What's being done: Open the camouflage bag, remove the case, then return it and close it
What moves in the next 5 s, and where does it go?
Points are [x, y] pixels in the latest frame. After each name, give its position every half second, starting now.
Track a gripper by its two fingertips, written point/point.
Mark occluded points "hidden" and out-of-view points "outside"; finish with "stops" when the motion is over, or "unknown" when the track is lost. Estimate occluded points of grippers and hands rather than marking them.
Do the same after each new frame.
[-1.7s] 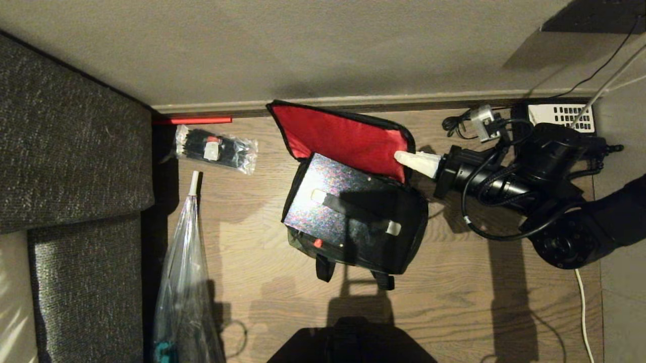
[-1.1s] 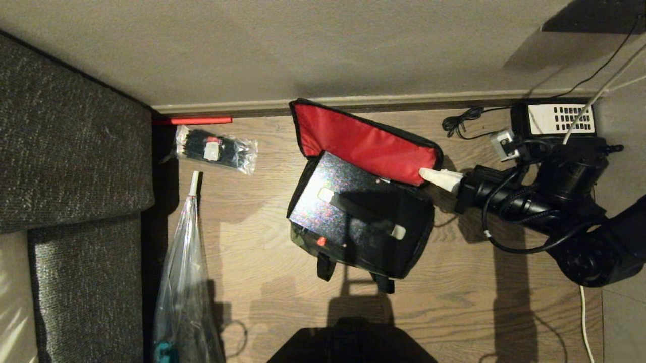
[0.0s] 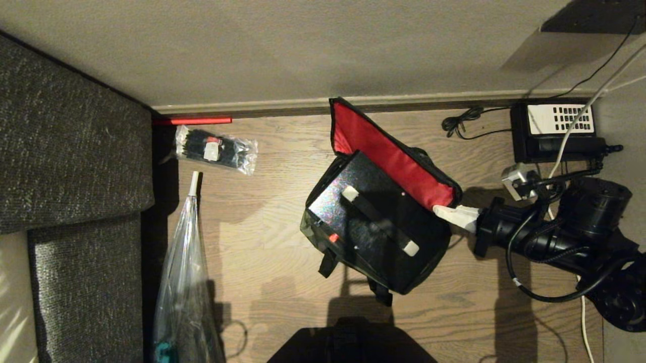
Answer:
camouflage bag with red lining: [381, 206] [381, 207] [385, 203] [389, 197] stops
robot's right gripper: [438, 203]/[438, 202] [438, 214]/[438, 213] [443, 223]/[444, 222] [443, 224]/[452, 213] [445, 215]/[463, 192] [443, 181]/[465, 156] [436, 131]/[457, 98] [417, 131]/[437, 91] [412, 131]/[432, 91] [412, 133]/[428, 100] [416, 124]/[418, 119]

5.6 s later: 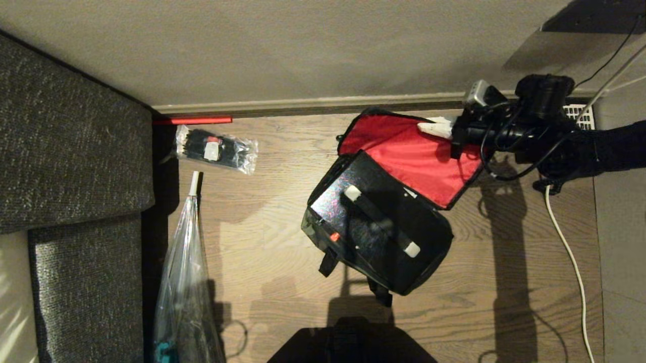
camouflage bag with red lining: [393, 199] [419, 198] [428, 192] [421, 203] [425, 233] [431, 256] [419, 266] [403, 270] [396, 268] stops
black case with handle: [380, 221] [400, 219] [404, 216] [405, 217] [414, 238] [417, 261] [410, 271] [402, 277] stops
robot's right gripper: [424, 113]/[425, 111] [443, 128]/[444, 126] [448, 112]/[449, 110] [454, 138]/[454, 136] [463, 201]/[463, 199] [474, 243]/[475, 241] [443, 270]/[443, 268] [398, 269]/[399, 266] [372, 285]/[387, 258] [342, 267]/[371, 240] [382, 259]/[414, 227]

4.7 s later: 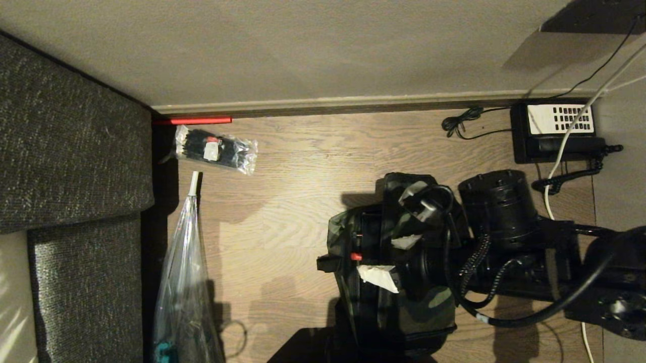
camouflage bag with red lining: [395, 266] [395, 266] [395, 266] [395, 266] [395, 266] [395, 266] [394, 268] [391, 273] [387, 281] [385, 290] [383, 298]
black case with handle: [400, 276] [400, 276] [400, 276] [400, 276] [400, 276] [400, 276] [399, 278] [395, 283] [391, 290] [389, 299] [386, 307]
robot's right gripper: [354, 260]/[386, 232] [414, 244]/[443, 216] [531, 255]/[535, 253] [637, 344]/[638, 343] outside outside stops

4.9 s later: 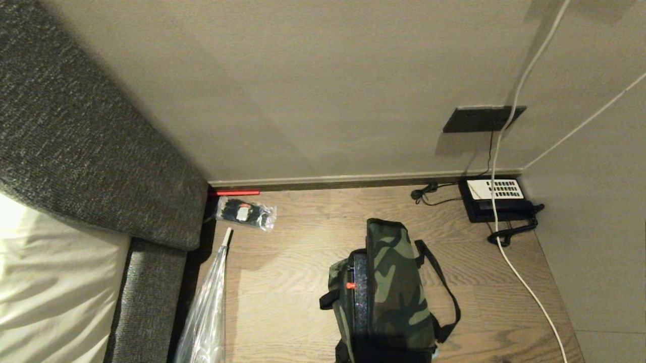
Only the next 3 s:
camouflage bag with red lining: [384, 296] [383, 306] [380, 315] [378, 326] [376, 337] [375, 346] [375, 352]
black case with handle: [387, 306] [386, 315] [383, 324] [382, 336] [380, 346] [378, 354] [378, 359]

